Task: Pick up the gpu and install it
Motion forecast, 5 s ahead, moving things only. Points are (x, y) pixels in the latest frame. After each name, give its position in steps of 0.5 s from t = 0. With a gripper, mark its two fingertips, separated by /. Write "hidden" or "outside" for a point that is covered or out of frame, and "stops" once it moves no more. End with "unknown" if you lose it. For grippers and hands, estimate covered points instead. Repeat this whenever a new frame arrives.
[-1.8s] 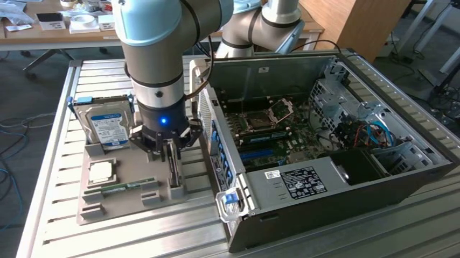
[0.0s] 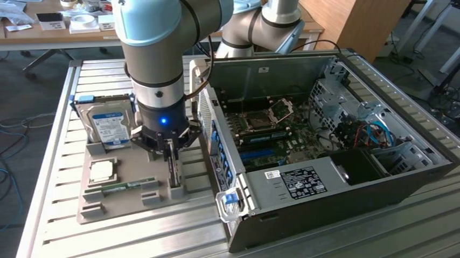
graphics card: (172, 163) (172, 163) (172, 163) (172, 163) (172, 161) (172, 157) (171, 151) (170, 144) (169, 137) (168, 130) (168, 122)
gripper: (176, 157)/(168, 158) (176, 157)/(168, 159) (176, 157)/(168, 159) (176, 157)/(168, 159) (176, 156)/(168, 158) (176, 153)/(168, 154) (175, 148)/(167, 150) (175, 142)/(166, 143) (174, 134)/(165, 136) (173, 127)/(164, 128) (172, 120)/(163, 121)

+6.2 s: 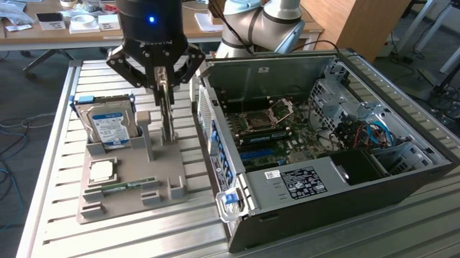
graphics card: (166, 105) (165, 99) (164, 95) (164, 92) (166, 92) (171, 90) (180, 89) (191, 87) (203, 86) (214, 84) (225, 83)
gripper: (171, 104)/(160, 105) (170, 98)/(159, 99) (169, 92)/(158, 93) (169, 90)/(158, 91) (170, 90)/(159, 91) (173, 90)/(163, 91) (180, 89)/(169, 90) (188, 88)/(177, 89) (198, 87)/(188, 88) (209, 86)/(200, 87) (222, 84)/(212, 85)

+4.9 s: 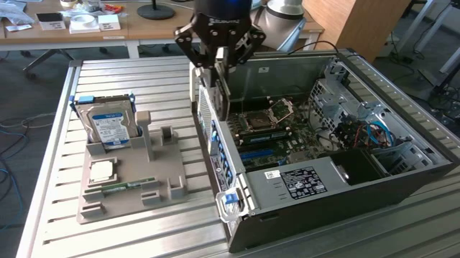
graphics card: (223, 83) (234, 82) (244, 80) (256, 79) (267, 78) (278, 77) (289, 76) (299, 75) (308, 74) (317, 73) (326, 72)
gripper: (220, 84)/(210, 85) (232, 83)/(223, 84) (244, 81)/(235, 82) (256, 80)/(247, 81) (267, 79)/(259, 80) (279, 78)/(270, 79) (289, 77)/(281, 77) (300, 75)/(292, 76) (310, 74)/(302, 75) (320, 73)/(313, 74) (329, 72)/(322, 73)

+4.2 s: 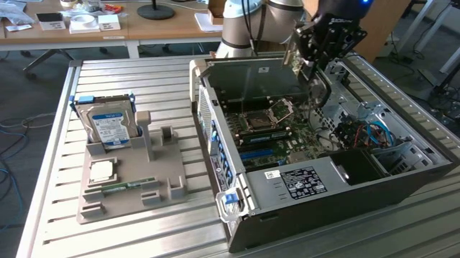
graphics card: (312, 74) (320, 73) (328, 72) (333, 72) stops
gripper: (314, 74)/(306, 75) (324, 73)/(316, 74) (333, 72)/(325, 73) (340, 71)/(333, 72) stops

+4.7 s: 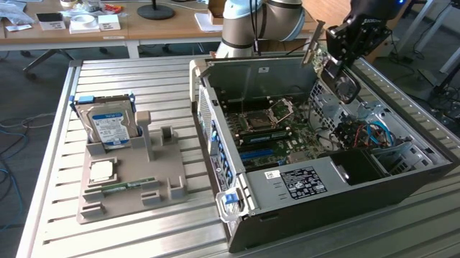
graphics card: (335, 72) (333, 72) (331, 72) (330, 72) (328, 72) (327, 72) (326, 73) (325, 73) stops

